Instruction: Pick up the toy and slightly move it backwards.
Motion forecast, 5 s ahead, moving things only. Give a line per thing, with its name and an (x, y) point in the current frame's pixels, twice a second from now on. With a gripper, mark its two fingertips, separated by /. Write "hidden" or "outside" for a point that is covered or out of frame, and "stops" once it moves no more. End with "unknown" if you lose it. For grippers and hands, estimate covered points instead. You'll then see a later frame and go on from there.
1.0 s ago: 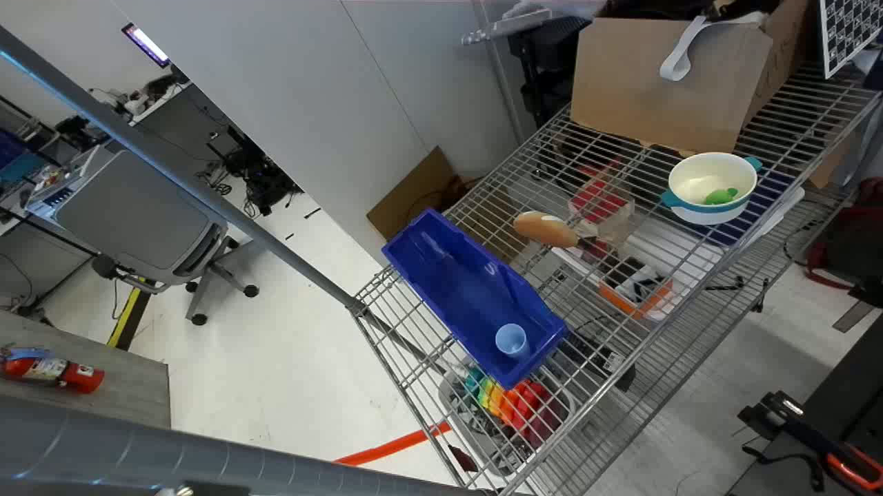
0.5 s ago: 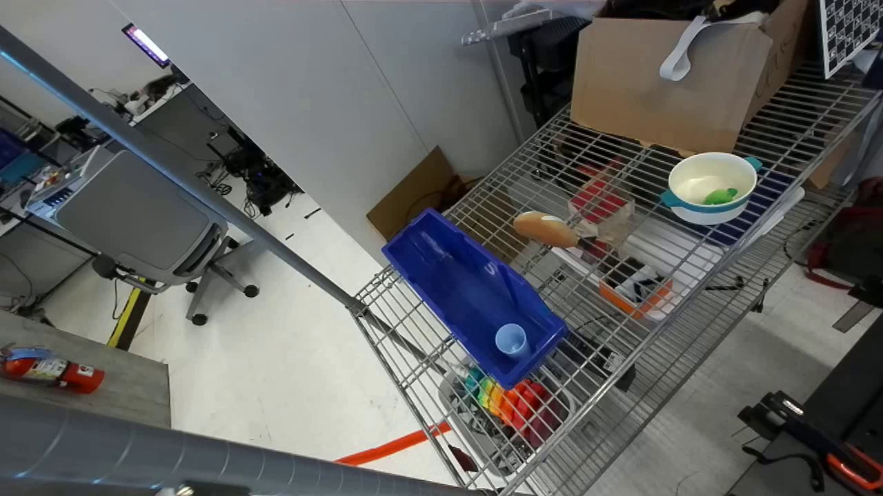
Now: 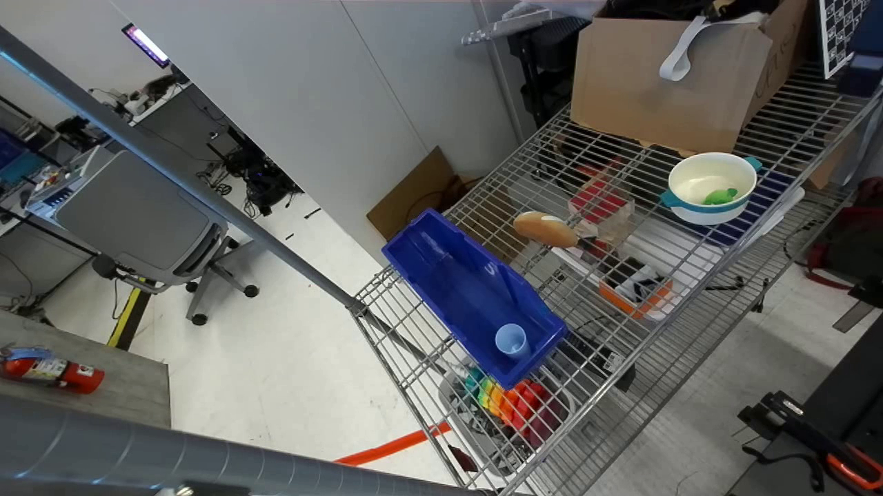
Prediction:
toy bread loaf: (546, 229) (546, 229) (546, 229) (546, 229) (546, 229) (541, 230) (533, 232) (525, 228) (528, 220) (545, 210) (583, 213)
gripper: outside/(852, 89) (700, 114)/(649, 164) (626, 150)/(579, 183) (596, 186)/(557, 214) (588, 203)/(552, 230) (578, 192)/(543, 218) (568, 210)/(535, 236) (559, 229)/(542, 243) (555, 219)/(553, 220) (569, 217)/(567, 219) (616, 212)/(614, 214)

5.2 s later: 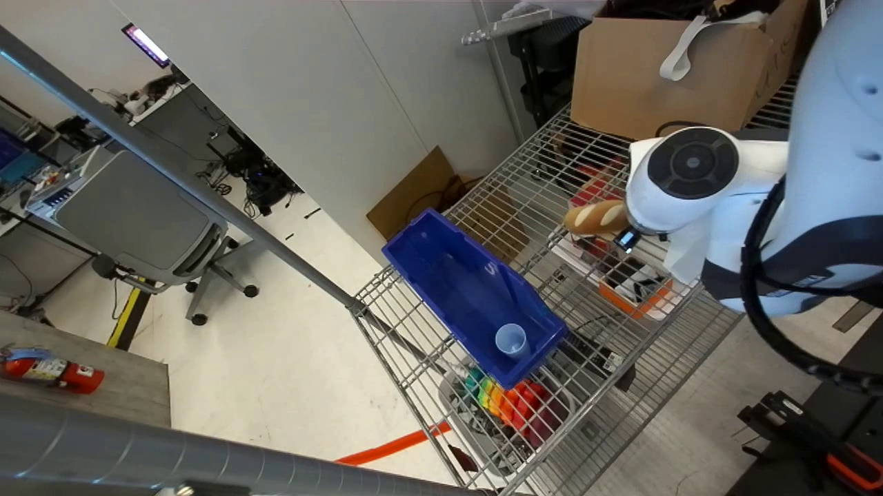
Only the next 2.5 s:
toy bread loaf: (602, 216) (604, 230) (607, 243) hidden hidden hidden
gripper: (639, 224)/(637, 226) (711, 256)/(710, 259) (680, 251)/(679, 254) (649, 254)/(647, 257) (639, 260)/(635, 266) (647, 245)/(629, 276)

